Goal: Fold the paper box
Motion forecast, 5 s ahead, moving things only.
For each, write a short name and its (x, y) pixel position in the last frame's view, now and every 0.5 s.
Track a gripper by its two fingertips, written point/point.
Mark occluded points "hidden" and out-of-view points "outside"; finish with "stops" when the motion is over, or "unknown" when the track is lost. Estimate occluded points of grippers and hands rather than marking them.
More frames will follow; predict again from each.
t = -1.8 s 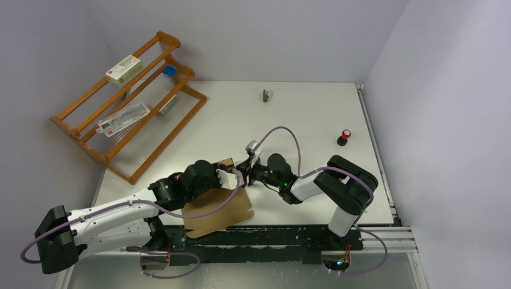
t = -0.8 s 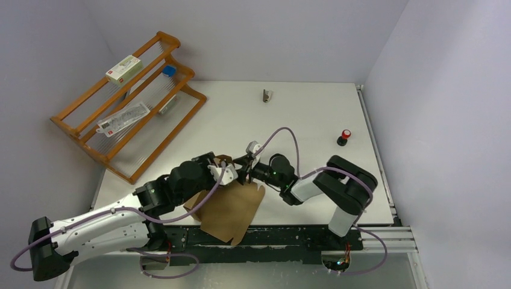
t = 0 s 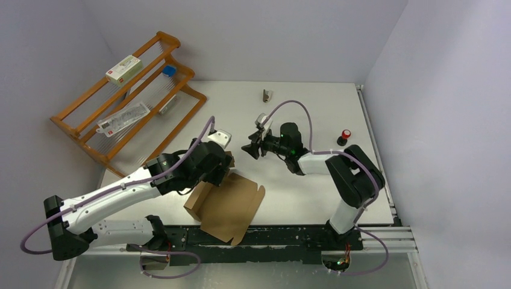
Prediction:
brown cardboard box: (226, 200) (226, 200) (226, 200) (226, 199) (226, 190) stops
robot's left gripper: (202, 161)/(221, 171) (201, 171)/(220, 180) (200, 170)/(214, 175) (209, 169)/(215, 172) (216, 155)/(220, 159) (218, 153)/(222, 157) (216, 156)/(220, 161) (215, 155)/(219, 160) (211, 152)/(220, 162) (206, 148)/(218, 159) (205, 156)/(217, 165)
robot's right gripper: (242, 147)/(248, 137) (236, 150)/(241, 140) (236, 151)/(241, 140) (238, 149)/(243, 139) (247, 135)/(251, 125) (242, 148)/(244, 138) (237, 159)/(238, 149) (239, 164)/(240, 154) (235, 164)/(238, 153) (237, 158)/(241, 148) (231, 148)/(235, 138)

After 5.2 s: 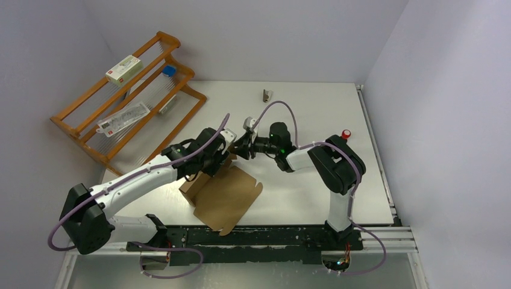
brown cardboard box: (223, 191) (225, 187) (228, 182) (228, 181) (228, 180) (228, 180) (228, 182) (228, 184) (228, 187) (232, 184) (232, 184)
robot's left gripper: (206, 159)/(216, 166) (204, 158)/(215, 166) (203, 154)/(212, 160) (207, 153)/(213, 158) (207, 156)/(212, 160) (207, 157)/(209, 160) stops
robot's right gripper: (230, 151)/(232, 145) (233, 147)/(233, 147) (236, 143)/(236, 143) (237, 143)/(237, 143) (237, 143)/(237, 143) (236, 142)/(236, 142) (240, 146)/(240, 146) (240, 151)/(240, 151) (237, 159)/(238, 156) (255, 145)/(258, 141) (253, 145)/(256, 142)

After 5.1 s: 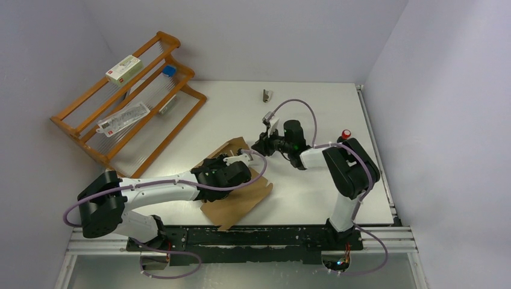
brown cardboard box: (232, 184) (226, 187) (224, 186) (224, 185) (224, 186) (223, 188) (223, 189) (224, 189) (227, 190) stops
robot's left gripper: (207, 159)/(207, 159) (205, 159)/(205, 159) (204, 159)/(204, 159) (203, 159)/(203, 159) (203, 159)/(203, 159) (205, 160)/(205, 160) (206, 162)/(206, 162) (207, 163)/(207, 163) (210, 166)/(210, 166) stops
robot's right gripper: (251, 147)/(254, 143) (241, 161)/(243, 156) (237, 165)/(239, 159) (248, 154)/(250, 148) (249, 143)/(252, 138) (239, 161)/(241, 155) (234, 167)/(236, 160) (232, 166)/(234, 161) (231, 165)/(234, 160) (231, 161)/(233, 158) (233, 160)/(234, 158)

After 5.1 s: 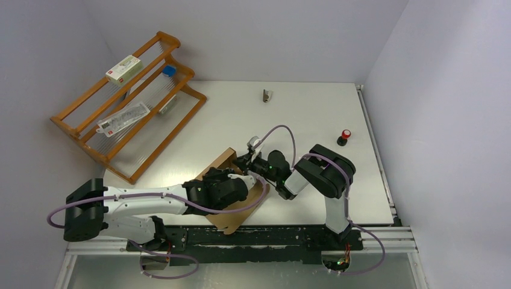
robot's left gripper: (214, 169)/(214, 169) (217, 168)/(221, 175) (207, 139)/(225, 151) (212, 138)/(227, 143) (224, 151)/(235, 154) (227, 154)/(235, 155) (228, 152)/(235, 153) (227, 149)/(234, 151) (223, 154)/(231, 156) (210, 143)/(223, 147) (219, 148)/(233, 157)
robot's right gripper: (233, 160)/(235, 158) (233, 158)/(234, 157) (233, 158)/(233, 157) (232, 160)/(232, 159) (230, 159)/(231, 158) (231, 159)/(232, 158) (232, 156)/(233, 155) (232, 152)/(234, 151) (232, 155)/(237, 152) (233, 153)/(247, 145) (260, 156)/(280, 152)

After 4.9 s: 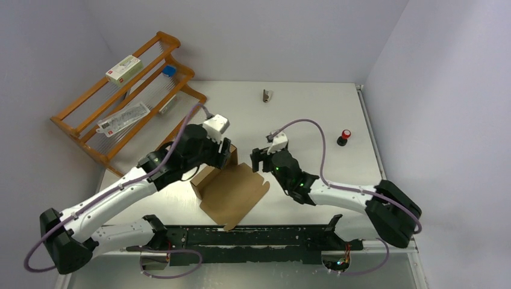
brown cardboard box: (229, 188) (230, 187) (230, 184) (231, 182) (234, 174) (230, 172) (228, 172) (232, 173) (232, 173) (234, 169) (233, 161)
robot's left gripper: (216, 145)/(230, 153) (221, 158)/(232, 167) (218, 157)/(222, 162) (218, 153)/(218, 153) (206, 149)/(206, 149) (200, 166)/(200, 166) (211, 173)/(214, 172) (197, 164)/(212, 158) (166, 139)/(189, 134) (150, 139)/(175, 134) (149, 140)/(174, 135)
robot's right gripper: (252, 154)/(271, 148) (279, 155)/(302, 156) (290, 156)/(313, 160) (291, 155)/(313, 159) (290, 153)/(312, 156) (276, 149)/(299, 148) (256, 146)/(279, 140) (240, 152)/(262, 143) (241, 159)/(253, 153) (240, 152)/(241, 151) (230, 144)/(230, 143)

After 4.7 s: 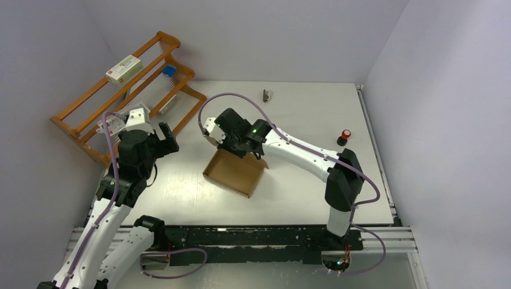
brown cardboard box: (236, 167) (231, 157) (231, 162) stops
robot's left gripper: (148, 140)/(173, 134) (154, 140)/(178, 137) (167, 137)/(190, 141) (174, 130)/(195, 140) (184, 128)/(200, 141) (193, 133)/(203, 145) (196, 140)/(202, 147) (194, 139)/(202, 149) (196, 140)/(202, 149) (200, 145)/(202, 148) (201, 148)/(201, 148)
robot's right gripper: (236, 150)/(236, 149) (230, 141)/(230, 140) (237, 144)/(243, 123) (262, 140)/(276, 121) (260, 148)/(270, 130) (259, 145)/(263, 135) (258, 144)/(258, 142) (257, 145)/(257, 145) stops

